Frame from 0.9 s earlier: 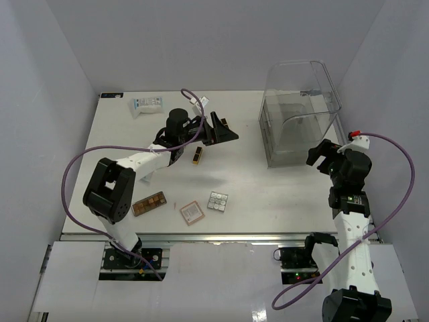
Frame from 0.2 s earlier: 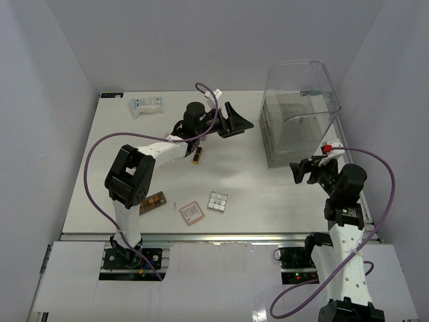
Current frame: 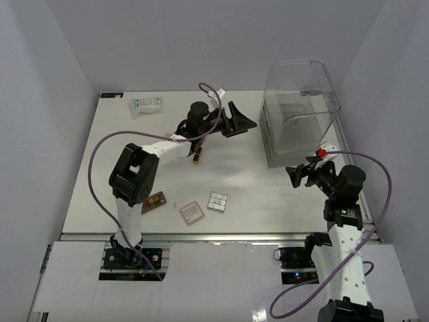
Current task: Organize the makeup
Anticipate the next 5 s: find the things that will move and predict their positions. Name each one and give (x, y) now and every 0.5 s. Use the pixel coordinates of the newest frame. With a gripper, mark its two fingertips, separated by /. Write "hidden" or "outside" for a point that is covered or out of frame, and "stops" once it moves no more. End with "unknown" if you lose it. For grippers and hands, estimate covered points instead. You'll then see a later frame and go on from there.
robot's left gripper: (248, 130)/(256, 125) (258, 125)/(264, 121) (264, 120)/(267, 117) (269, 117)/(270, 116) (266, 120)/(266, 120) (252, 110)/(253, 110) (251, 107)/(252, 106) (251, 102)/(251, 102) (251, 99)/(251, 98) (251, 97)/(252, 97) (250, 102)/(251, 98)
robot's right gripper: (286, 167)/(305, 157) (280, 174)/(297, 159) (278, 177)/(294, 160) (278, 177)/(294, 160) (277, 178)/(293, 160) (278, 165)/(291, 149) (278, 147)/(291, 138) (281, 130)/(289, 129) (278, 120)/(284, 121) (277, 115)/(281, 116) (279, 112)/(280, 113)

